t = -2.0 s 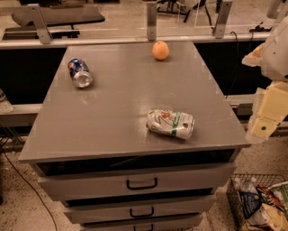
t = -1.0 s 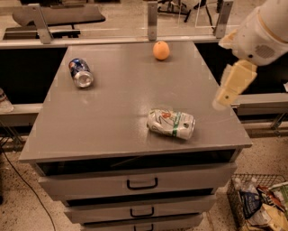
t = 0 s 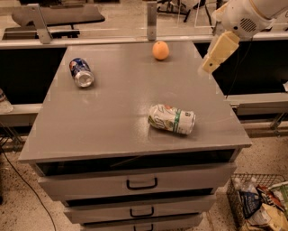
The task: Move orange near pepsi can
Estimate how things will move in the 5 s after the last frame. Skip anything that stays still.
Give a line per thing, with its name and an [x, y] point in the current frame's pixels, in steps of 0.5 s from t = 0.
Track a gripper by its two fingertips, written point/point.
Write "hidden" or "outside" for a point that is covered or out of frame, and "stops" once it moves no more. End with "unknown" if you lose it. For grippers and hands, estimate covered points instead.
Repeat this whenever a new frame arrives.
orange: [161, 51] [161, 51] [161, 51] [161, 51] [161, 51] [161, 51] [161, 51] [160, 51] [160, 51] [161, 48] [166, 40]
robot gripper: [202, 73]/[214, 15] [191, 67]/[211, 19] [180, 62]/[208, 23] [171, 52]/[198, 23] [162, 49]/[185, 27] [157, 53]/[177, 32] [154, 58]/[172, 37] [154, 55]/[165, 42] [156, 53]/[162, 45] [158, 51]/[165, 42] [164, 44]/[170, 33]

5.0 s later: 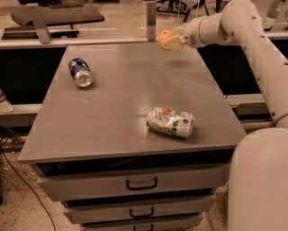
orange: [166, 40] [167, 39] [153, 43] [131, 50] [118, 58] [110, 67] [103, 72] [99, 75] [103, 73] [106, 69] [106, 69]
robot gripper: [164, 44]/[170, 33] [164, 44]/[170, 32] [151, 48]/[155, 36] [130, 55]/[133, 42] [117, 64]/[120, 51] [110, 71]/[112, 59] [102, 76]/[104, 64] [99, 78]/[101, 64] [100, 83]/[108, 59] [104, 85]/[117, 52] [111, 79]/[126, 44]

